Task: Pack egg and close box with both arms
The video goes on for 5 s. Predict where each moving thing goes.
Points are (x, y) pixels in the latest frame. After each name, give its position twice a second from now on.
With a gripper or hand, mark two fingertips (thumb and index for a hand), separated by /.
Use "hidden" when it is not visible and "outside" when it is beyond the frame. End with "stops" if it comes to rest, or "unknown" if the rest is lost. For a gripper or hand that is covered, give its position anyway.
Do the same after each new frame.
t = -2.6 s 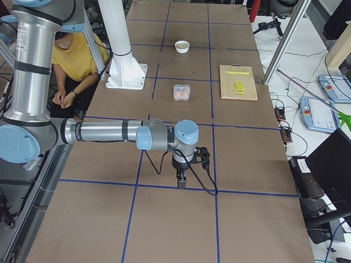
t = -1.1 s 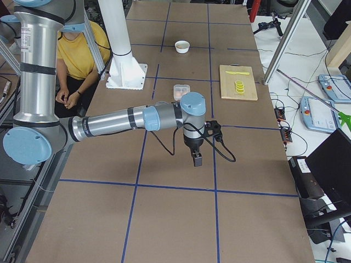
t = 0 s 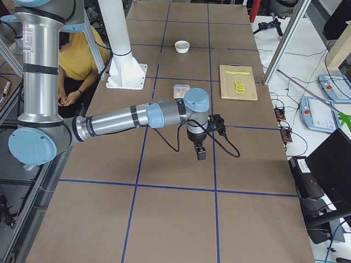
human hand on the right: (65, 102)/(62, 106) (64, 102)/(61, 106) (64, 102)/(61, 106) (64, 101)/(61, 105) (64, 101)/(61, 105) (64, 101)/(62, 104) (66, 101)/(65, 106) (67, 102)/(67, 108) stops
robot's left gripper: outside (205, 13)/(197, 16) (194, 31)/(186, 33) (189, 40)/(182, 41) (186, 44)/(179, 45) (186, 46)/(180, 47) (186, 46)/(179, 47) (186, 46)/(179, 47) (185, 46)/(178, 47) stops

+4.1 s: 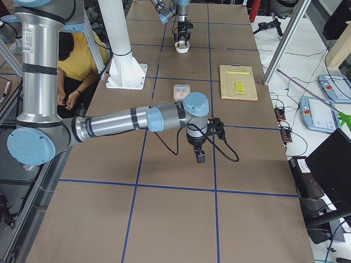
brown egg: (181, 47) (181, 47) (181, 47) (181, 47) (181, 47) (182, 46) (188, 43) (191, 44) (186, 61) (180, 77) (182, 83)
human hand on the right: (67, 103)/(67, 108) (68, 103)/(68, 109) (70, 104)/(69, 109) (67, 105)/(66, 110) (65, 105)/(64, 111) (64, 105)/(62, 110) (63, 103)/(61, 108) stops
robot's left gripper: (184, 47)/(178, 47) (183, 48)/(176, 48) (183, 48)/(176, 49) (183, 49)/(176, 49) (182, 49)/(177, 50) (182, 48)/(178, 49) (189, 42)/(184, 42) (196, 44)/(190, 45) (191, 58)/(185, 59) (183, 78)/(177, 80) (182, 85)/(176, 86)

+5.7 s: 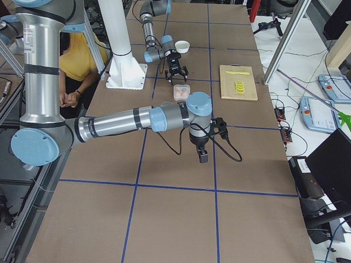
human hand on the left: (66, 102)/(63, 105) (66, 101)/(63, 105) (66, 100)/(64, 104) (65, 101)/(62, 105) outside outside outside outside outside outside (68, 89)/(67, 93)
human hand on the right: (67, 101)/(63, 107) (64, 98)/(61, 105) (62, 95)/(60, 104) (61, 96)/(60, 105) outside outside outside outside outside outside (56, 93)/(58, 102)
robot's left gripper: (185, 83)/(172, 86) (193, 77)/(181, 80) (206, 51)/(196, 55) (221, 17)/(213, 24) outside outside outside stops
robot's right gripper: (197, 144)/(202, 161) (197, 144)/(202, 161) (196, 144)/(202, 162) (196, 146)/(201, 163) (195, 146)/(200, 163) (196, 144)/(201, 161) (198, 132)/(202, 148) (192, 115)/(192, 126) (186, 98)/(186, 98) (183, 80)/(183, 80) (190, 88)/(190, 88)

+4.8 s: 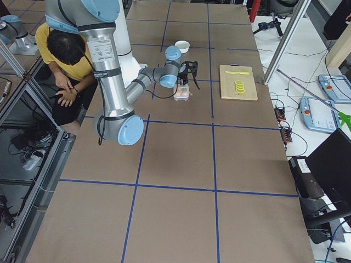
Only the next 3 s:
human hand on the left: (72, 88)/(71, 93) (61, 90)/(59, 95) (53, 92)/(52, 96) outside outside outside (67, 84)/(64, 88)
human hand on the right: (56, 93)/(58, 102) outside outside outside (55, 95)/(52, 99) stops
robot's right gripper: (186, 83)/(186, 83) (195, 104)/(195, 104) (199, 143)/(199, 144) (188, 169)/(190, 182) (184, 171)/(185, 190) (183, 173)/(184, 192) (183, 174)/(183, 193)

